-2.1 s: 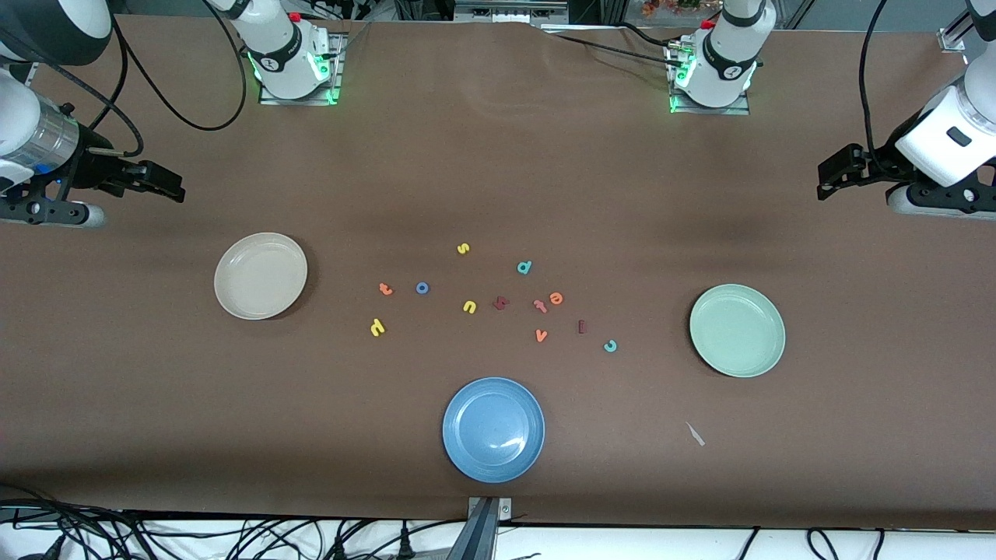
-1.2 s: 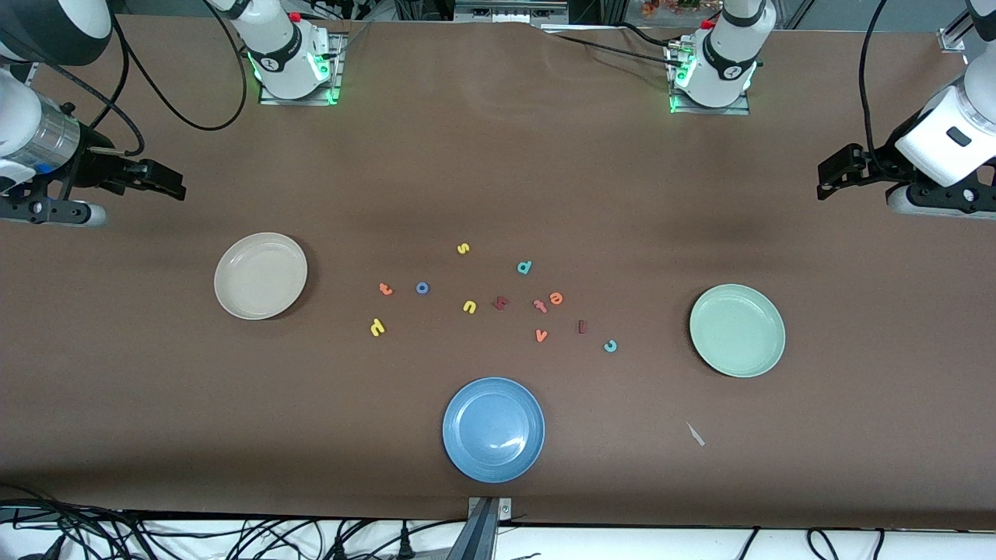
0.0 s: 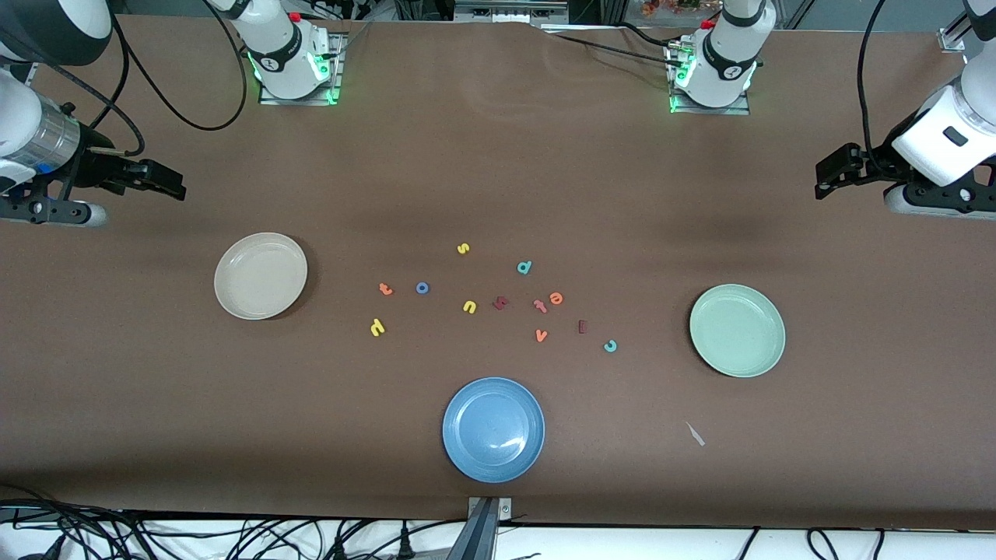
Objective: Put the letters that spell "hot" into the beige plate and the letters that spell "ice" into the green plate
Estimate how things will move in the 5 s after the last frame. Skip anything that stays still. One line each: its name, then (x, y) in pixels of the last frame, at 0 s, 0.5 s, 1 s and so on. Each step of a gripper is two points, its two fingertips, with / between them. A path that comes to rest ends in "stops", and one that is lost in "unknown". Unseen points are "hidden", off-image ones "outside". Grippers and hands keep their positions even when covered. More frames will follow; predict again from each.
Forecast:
robot's left gripper: (819, 193)/(881, 198) (816, 192)/(878, 197) (765, 178)/(827, 190) (664, 217)/(715, 238) (621, 299)/(666, 318) (601, 333)/(643, 347) (611, 343)/(649, 355) (598, 343)/(627, 352) (598, 345)/(627, 354) (598, 342)/(623, 350) (603, 343)/(616, 347)
robot's right gripper: (127, 191)/(181, 195) (127, 191)/(181, 195) (127, 191)/(181, 195) (127, 191)/(182, 195) (128, 191)/(182, 195) (129, 191)/(184, 195) (153, 210)/(205, 213) (226, 237)/(273, 243) (288, 274)/(331, 279) (329, 304)/(370, 306) (340, 323)/(382, 318)

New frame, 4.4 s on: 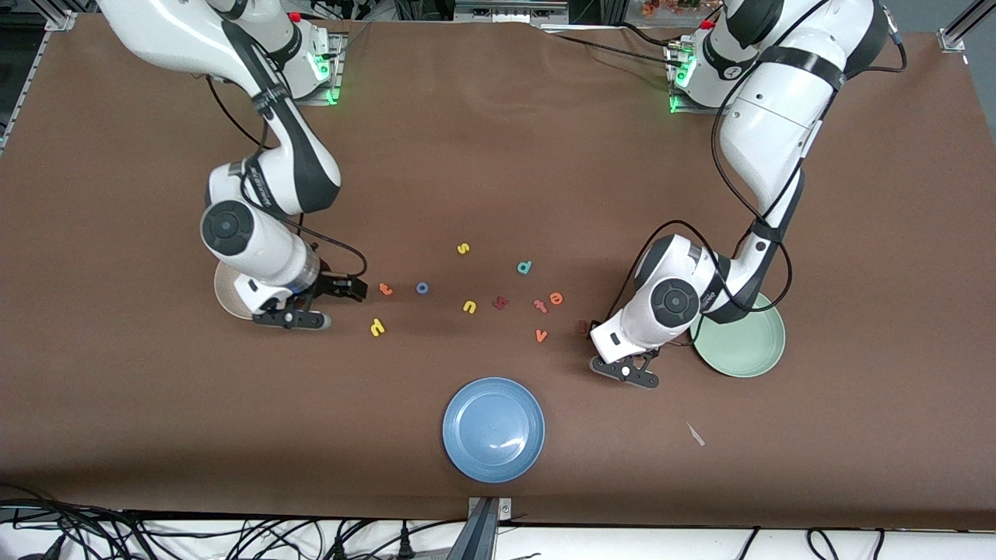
yellow letter h: (377, 327) (377, 327) (377, 327) (377, 327) (377, 327) (377, 327) (377, 327) (375, 327) (362, 329) (350, 330) (321, 324)
robot's left gripper: (597, 342)/(624, 351) (603, 343)/(616, 348) (607, 343)/(620, 347) (630, 339)/(644, 343) (694, 332)/(708, 336) (726, 327)/(748, 335) (691, 322)/(731, 342) (625, 312)/(666, 325) (576, 309)/(609, 316) (575, 316)/(594, 318) (575, 323)/(591, 325)
robot's right gripper: (316, 294)/(357, 297) (340, 321)/(382, 319) (344, 327)/(383, 317) (347, 334)/(386, 321) (356, 332)/(389, 320) (361, 332)/(385, 323) (365, 332)/(384, 324) (370, 332)/(384, 326) (373, 331)/(383, 327) (365, 336)/(376, 332) (307, 322)/(319, 318)

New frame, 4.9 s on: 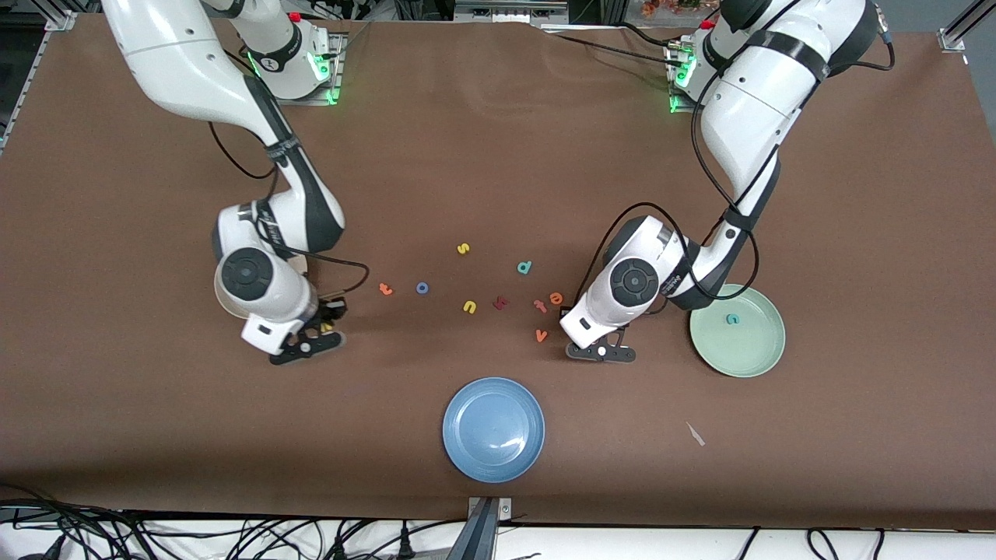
yellow letter h: (325, 327) (297, 305) (273, 287) hidden (275, 288) stops
robot's left gripper: (575, 322)/(592, 324) (586, 329)/(589, 330) (658, 338)/(661, 339) (718, 340)/(721, 341) (707, 319)/(726, 329) (652, 306)/(689, 323) (579, 292)/(618, 303) (549, 290)/(579, 297) (545, 291)/(570, 297) (548, 291)/(567, 296) (561, 300)/(573, 303)
robot's right gripper: (318, 326)/(330, 322) (256, 290)/(268, 288) (251, 280)/(275, 277) (302, 281)/(342, 273) (350, 291)/(389, 278) (365, 298)/(399, 283) (374, 295)/(392, 288) (380, 294)/(388, 291) stops

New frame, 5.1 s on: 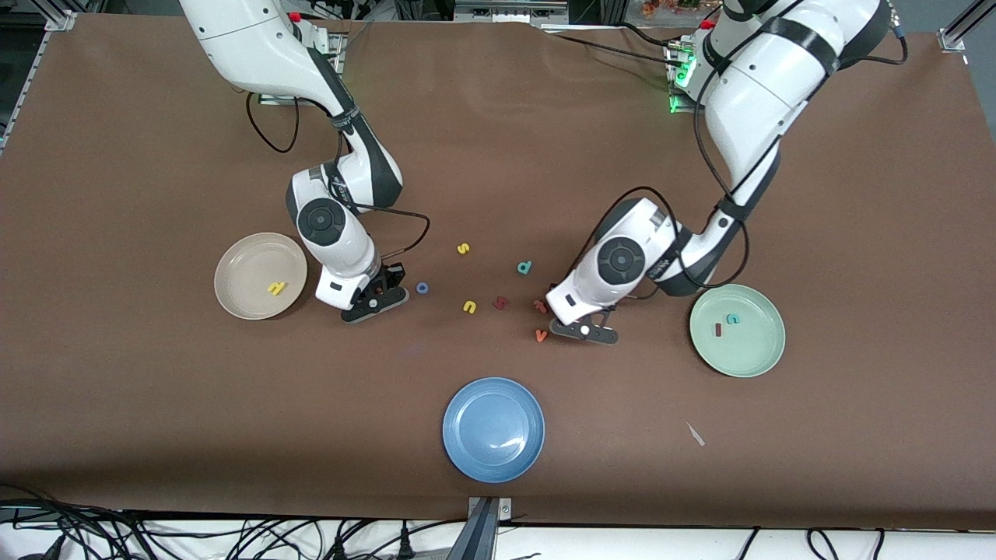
robot's left gripper: (568, 303)/(579, 306) (626, 316)/(637, 320) (707, 320)/(717, 326) (725, 312)/(740, 322) (708, 301)/(745, 325) (718, 260)/(760, 286) (758, 221)/(811, 248) (821, 224)/(883, 241) (818, 202)/(877, 209) (805, 198)/(865, 206) (805, 198)/(864, 205)
robot's right gripper: (379, 297)/(386, 294) (338, 302)/(346, 299) (261, 287)/(269, 284) (244, 274)/(256, 269) (235, 280)/(274, 267) (314, 282)/(355, 281) (380, 289)/(420, 293) (396, 290)/(435, 293) (401, 286)/(436, 289) stops

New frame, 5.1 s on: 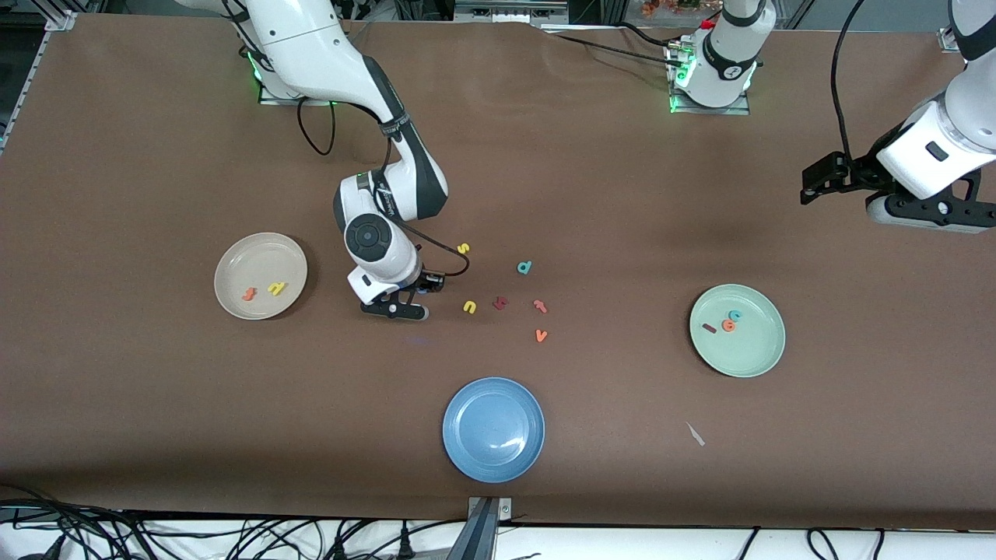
robot's right gripper: (409, 285)/(431, 288) (411, 286)/(428, 288) (414, 287)/(425, 288) (400, 289)/(412, 290) (307, 281)/(319, 280) (262, 265)/(273, 263) (236, 268)/(274, 267) (238, 281)/(281, 284) (206, 276)/(251, 275) (121, 198)/(178, 198) (108, 177)/(167, 177)

